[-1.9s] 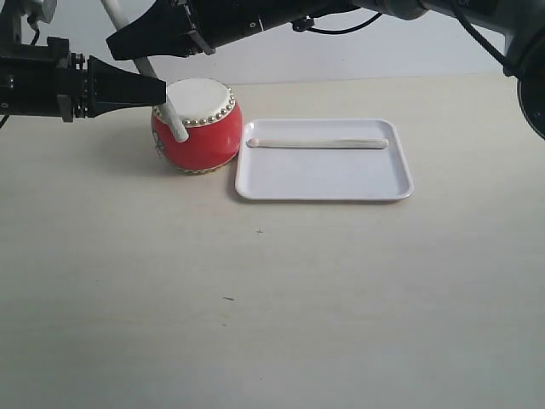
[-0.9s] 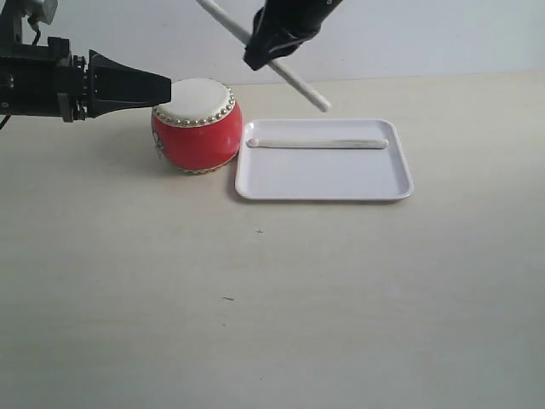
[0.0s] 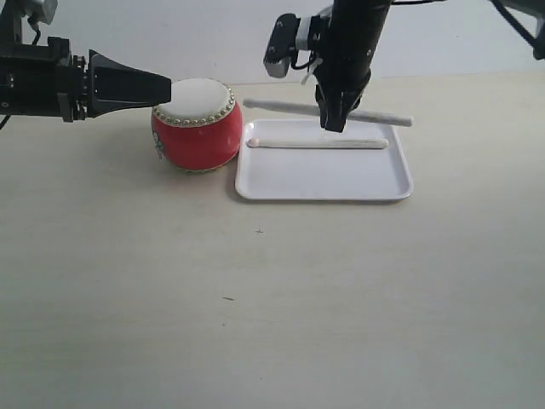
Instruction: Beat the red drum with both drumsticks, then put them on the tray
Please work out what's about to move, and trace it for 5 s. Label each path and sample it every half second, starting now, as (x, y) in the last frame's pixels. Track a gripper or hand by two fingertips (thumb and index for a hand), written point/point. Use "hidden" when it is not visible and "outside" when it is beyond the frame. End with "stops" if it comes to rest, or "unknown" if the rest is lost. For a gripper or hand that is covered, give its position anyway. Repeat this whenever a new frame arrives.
white wooden drumstick: (328, 112) (328, 139) (328, 166) (328, 166) (328, 166) (325, 171) (322, 177) stops
robot's left gripper: (162, 94)/(176, 93) (162, 94)/(176, 93) (162, 93)/(176, 92) (162, 93)/(176, 92) (162, 92)/(176, 91) (162, 92)/(176, 91) (162, 92)/(176, 90) (166, 90)/(167, 90) (69, 47)/(69, 47) outside outside
robot's right gripper: (328, 131)/(329, 122) (330, 177)/(330, 169) (331, 181)/(331, 173) (331, 181)/(330, 173) (331, 181)/(330, 173) (330, 182)/(330, 173) (320, 190)/(321, 170) (306, 115)/(314, 106) (311, 123)/(311, 123) (306, 128)/(306, 128) (305, 128)/(305, 128)

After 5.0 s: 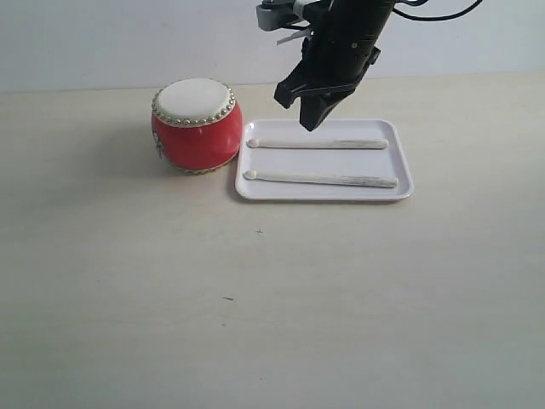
hand on the left: outside outside outside outside outside outside (535, 94)/(528, 85) (514, 100)/(508, 92) outside outside outside
robot's right gripper: (305, 128)/(305, 128) (305, 128)/(305, 128) (305, 128)/(305, 128) (305, 128)/(305, 128) (304, 128)/(305, 128) (302, 128)/(302, 128) (299, 124)/(299, 124) (343, 96)/(343, 96) (490, 57)/(490, 57) outside outside

